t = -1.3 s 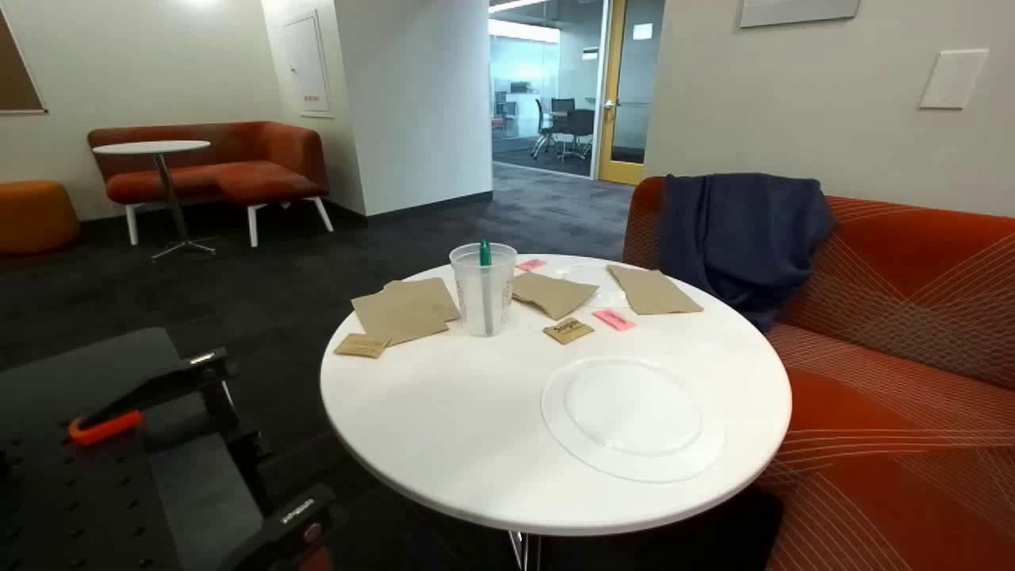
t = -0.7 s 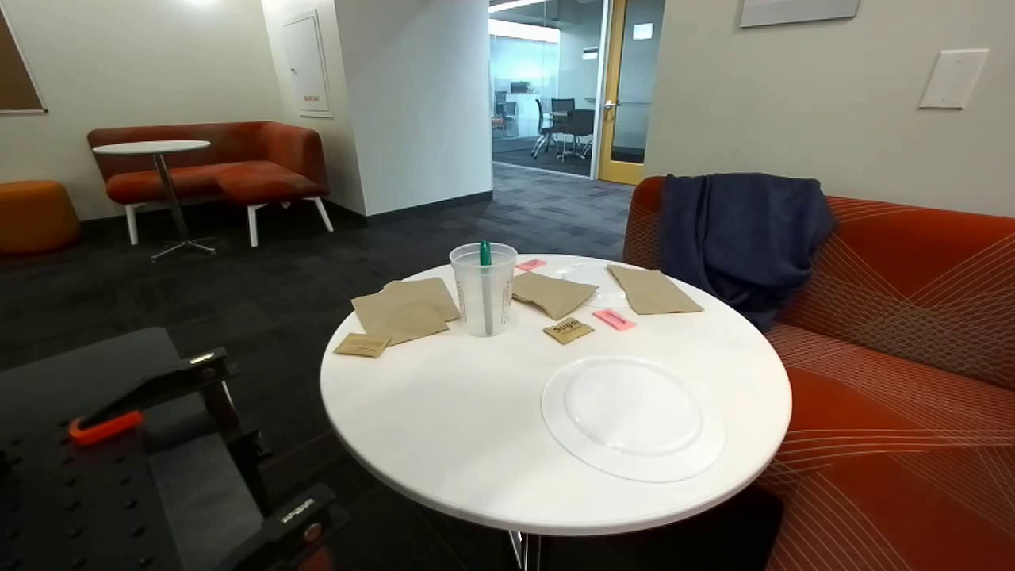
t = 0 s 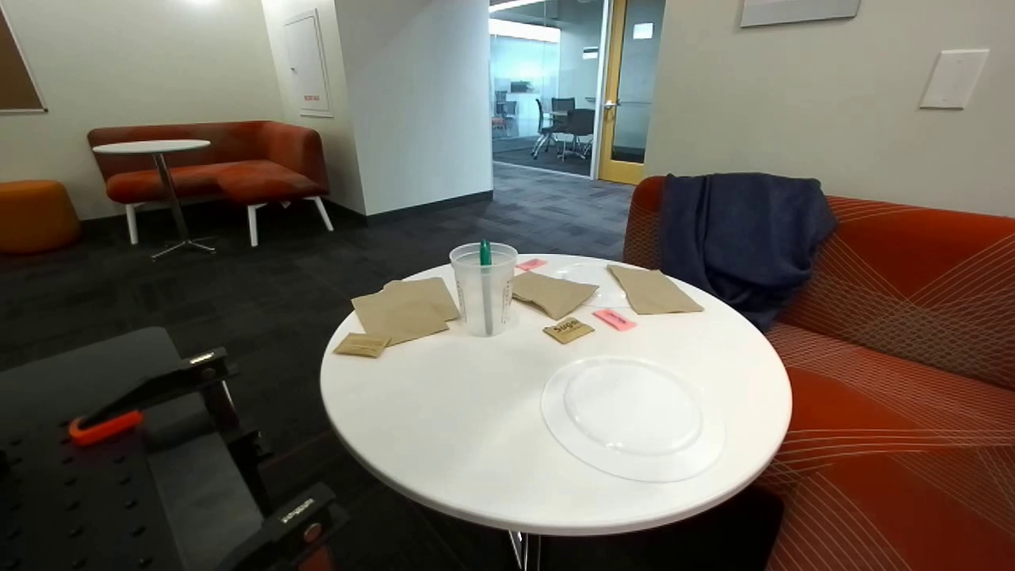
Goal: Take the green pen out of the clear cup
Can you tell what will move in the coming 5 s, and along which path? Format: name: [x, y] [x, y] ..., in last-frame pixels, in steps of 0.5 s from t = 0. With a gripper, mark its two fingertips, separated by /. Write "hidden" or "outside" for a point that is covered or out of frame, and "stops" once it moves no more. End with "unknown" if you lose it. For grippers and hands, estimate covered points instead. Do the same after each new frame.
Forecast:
gripper: outside outside [483, 37]/[399, 36] [485, 62]/[404, 61] [490, 69]/[408, 68] [500, 109]/[420, 106] [500, 148]/[438, 147] [492, 181]/[448, 180] [483, 198]/[443, 197] [481, 219]/[442, 217] [490, 233]/[454, 232]

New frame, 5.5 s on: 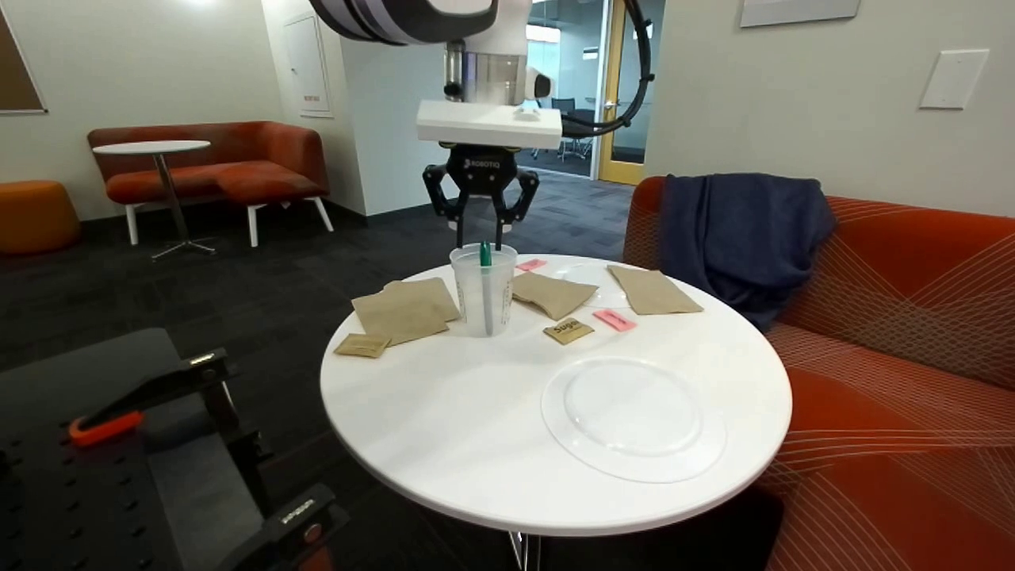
green-capped pen: [487, 287] [487, 287] [487, 287] [486, 285] [485, 284] [483, 243] [474, 182] [526, 138] [580, 103] [638, 140] [660, 184]
gripper: [498, 247]/[463, 245] [494, 258]/[461, 256] [498, 267]/[470, 267] [493, 273]/[474, 274] [492, 270]/[480, 270] [490, 231]/[478, 232] [481, 167]/[469, 169] [504, 103]/[491, 104] [594, 77]/[580, 79] [663, 116]/[648, 115] [683, 166]/[670, 162]

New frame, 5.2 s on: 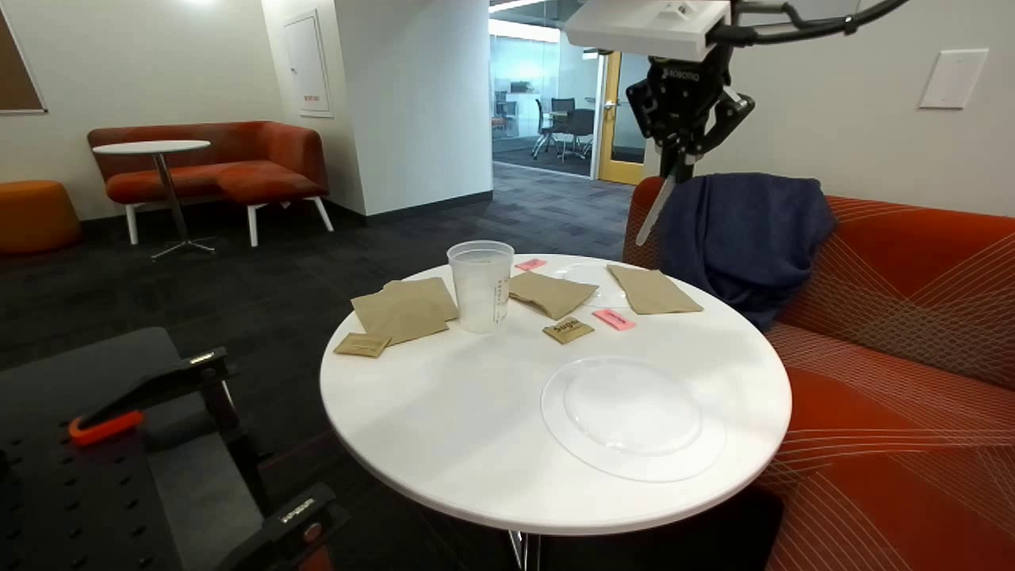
green-capped pen: [660, 200] [661, 237] [650, 276] [649, 305] [647, 324] [638, 324] [628, 324] [642, 332] stops
gripper: [684, 180]/[671, 176] [684, 222]/[673, 217] [674, 261]/[664, 255] [673, 294]/[663, 287] [671, 311]/[662, 303] [664, 312]/[650, 301] [673, 289]/[632, 260] [664, 184]/[613, 163] [641, 100]/[581, 90] [586, 52]/[523, 48] [568, 43]/[504, 41]

